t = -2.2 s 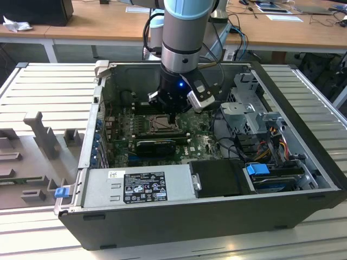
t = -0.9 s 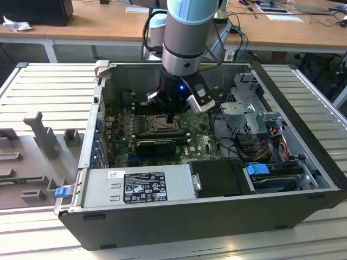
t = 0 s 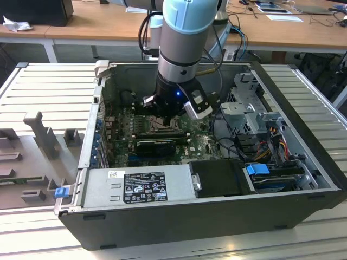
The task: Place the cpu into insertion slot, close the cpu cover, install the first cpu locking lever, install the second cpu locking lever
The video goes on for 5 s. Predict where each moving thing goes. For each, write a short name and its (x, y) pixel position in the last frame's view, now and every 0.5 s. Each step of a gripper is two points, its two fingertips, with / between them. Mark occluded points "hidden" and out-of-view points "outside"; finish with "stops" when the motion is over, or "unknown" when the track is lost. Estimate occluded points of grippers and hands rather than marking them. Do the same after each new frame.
metal cpu locking lever: (165, 126) (165, 126) (164, 127) (164, 128) (164, 129) (164, 130) stops
gripper: (166, 123)/(166, 123) (166, 125)/(166, 125) (165, 125)/(165, 125) (161, 126)/(161, 126) (158, 128)/(158, 128) (156, 131)/(156, 131) (152, 131)/(151, 131) (151, 133)/(151, 133) (150, 133)/(150, 133) (150, 132)/(149, 132) (150, 129)/(149, 129)

